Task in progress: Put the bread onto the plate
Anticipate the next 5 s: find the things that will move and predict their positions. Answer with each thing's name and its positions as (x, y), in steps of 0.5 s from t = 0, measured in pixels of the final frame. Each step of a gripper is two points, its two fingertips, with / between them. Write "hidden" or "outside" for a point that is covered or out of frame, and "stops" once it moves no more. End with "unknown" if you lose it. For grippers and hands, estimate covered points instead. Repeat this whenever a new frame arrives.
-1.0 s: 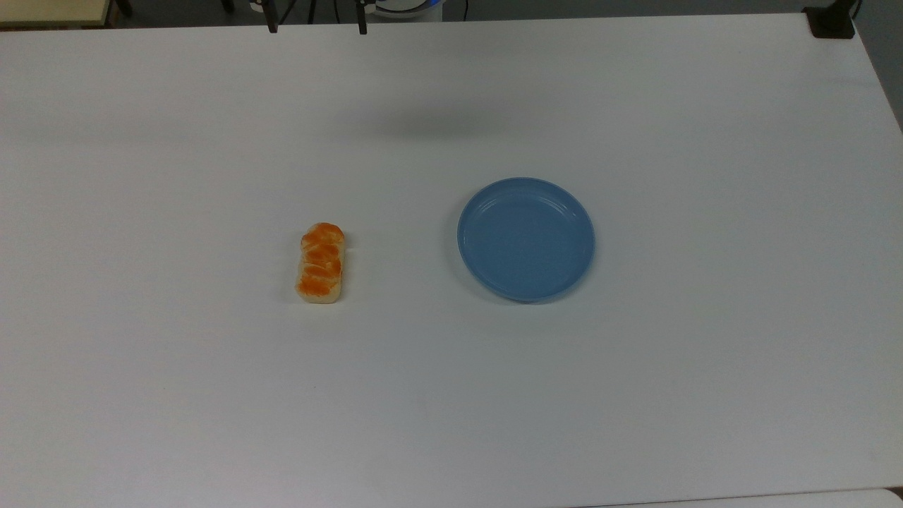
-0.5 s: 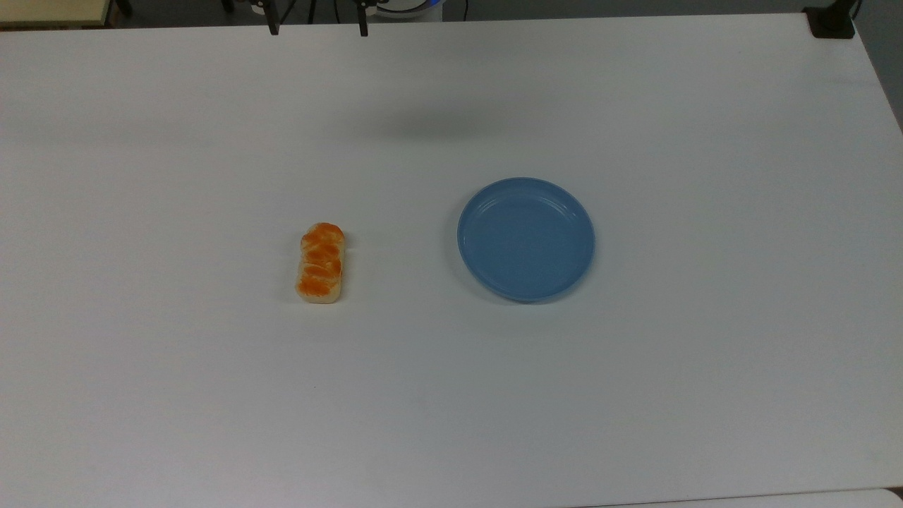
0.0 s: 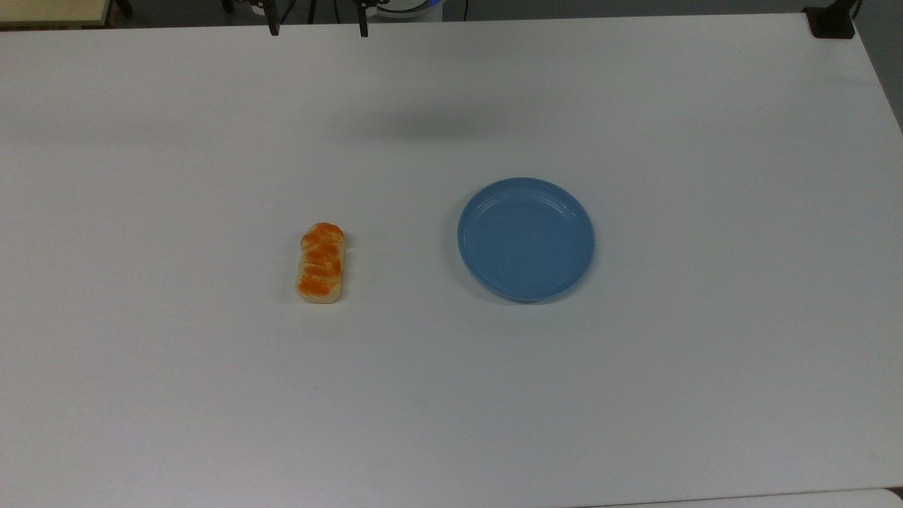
golden bread roll: (322, 262) (322, 262) (322, 262) (322, 262) (322, 262) (322, 262) (322, 262) (322, 262) (318, 264) (337, 246) (411, 211)
gripper: (281, 31)/(362, 32) (281, 31)/(361, 32) (280, 31)/(360, 32) (279, 31)/(360, 32) (280, 33)/(360, 35) (287, 82)/(363, 83) (299, 199)/(365, 204) (299, 237)/(360, 244) (299, 250)/(346, 260) (322, 243)/(347, 249) (412, 195)/(439, 202)

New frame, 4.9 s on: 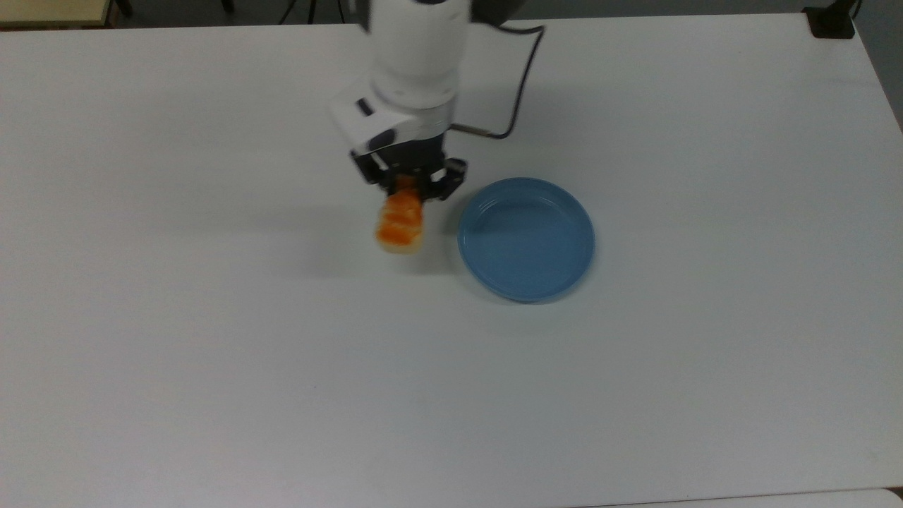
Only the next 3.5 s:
golden bread roll: (402, 210) (473, 213) (511, 231) (525, 240) stops
gripper: (397, 200)/(424, 206) (486, 191)/(511, 200) (508, 219)/(533, 228) (504, 217)/(557, 234) (501, 215)/(560, 234) (427, 120)/(494, 144) (302, 51)/(380, 63) (258, 38)/(340, 41)

